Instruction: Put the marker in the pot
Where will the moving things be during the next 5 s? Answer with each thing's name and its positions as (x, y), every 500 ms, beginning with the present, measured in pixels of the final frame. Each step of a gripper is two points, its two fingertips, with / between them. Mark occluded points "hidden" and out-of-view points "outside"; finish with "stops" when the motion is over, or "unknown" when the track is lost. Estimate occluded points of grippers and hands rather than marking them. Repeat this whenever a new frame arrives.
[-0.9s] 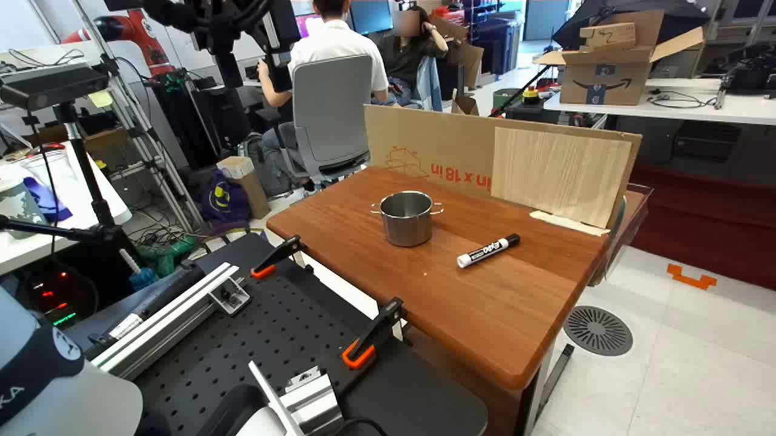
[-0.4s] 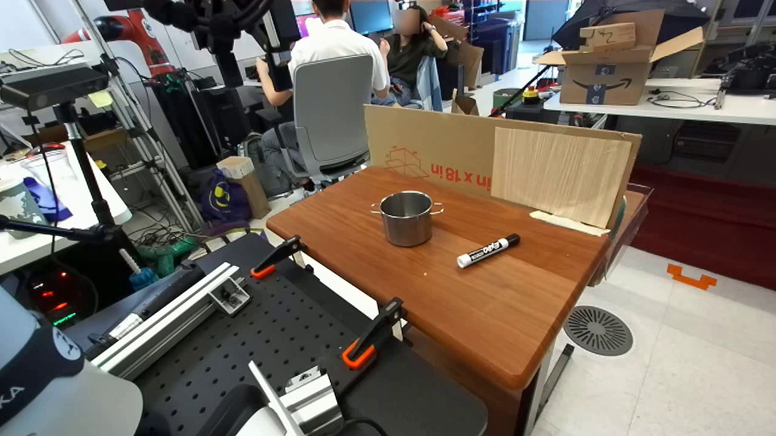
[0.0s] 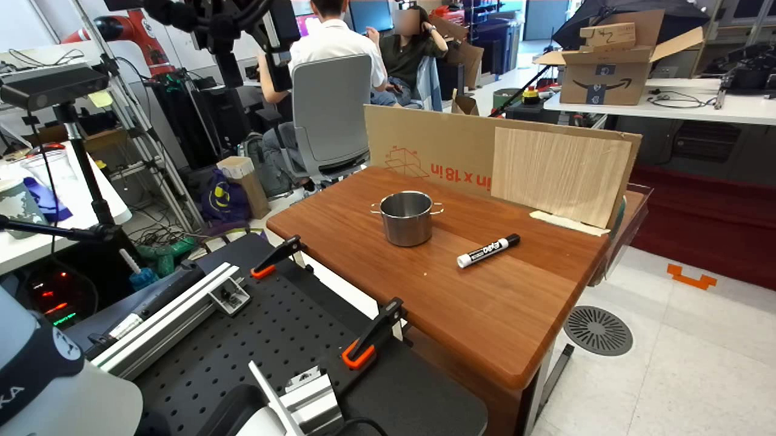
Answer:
black and white Expo marker: (487, 251) (487, 251) (487, 251) (487, 251) (487, 251) (487, 251) (487, 251) (487, 251) (489, 248) (486, 224) (474, 181)
gripper: (284, 89)/(238, 87) (317, 94)/(278, 85) (398, 118)/(361, 100) (468, 162)/(432, 136) (506, 214)/(471, 183) (523, 246)/(490, 215) (516, 257)/(487, 226) (514, 263)/(490, 238) (504, 256)/(497, 248) (517, 226)/(511, 220) (500, 168)/(493, 163)

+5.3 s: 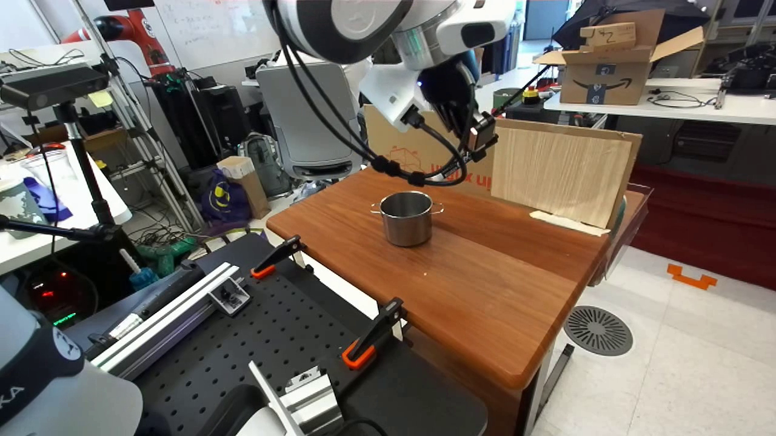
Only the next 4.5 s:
black and white Expo marker: (468, 157) (449, 157) (431, 158) (428, 171) (424, 184) (420, 194) (417, 200) (415, 205) stops
gripper: (479, 158)/(473, 153) (446, 165)/(440, 160) (446, 149)/(440, 145) (451, 152)/(445, 148) (438, 185)/(432, 180) (433, 191)/(427, 187) (433, 200)/(423, 193) (438, 204)/(414, 186) (441, 197)/(414, 177) (439, 174)/(412, 154)

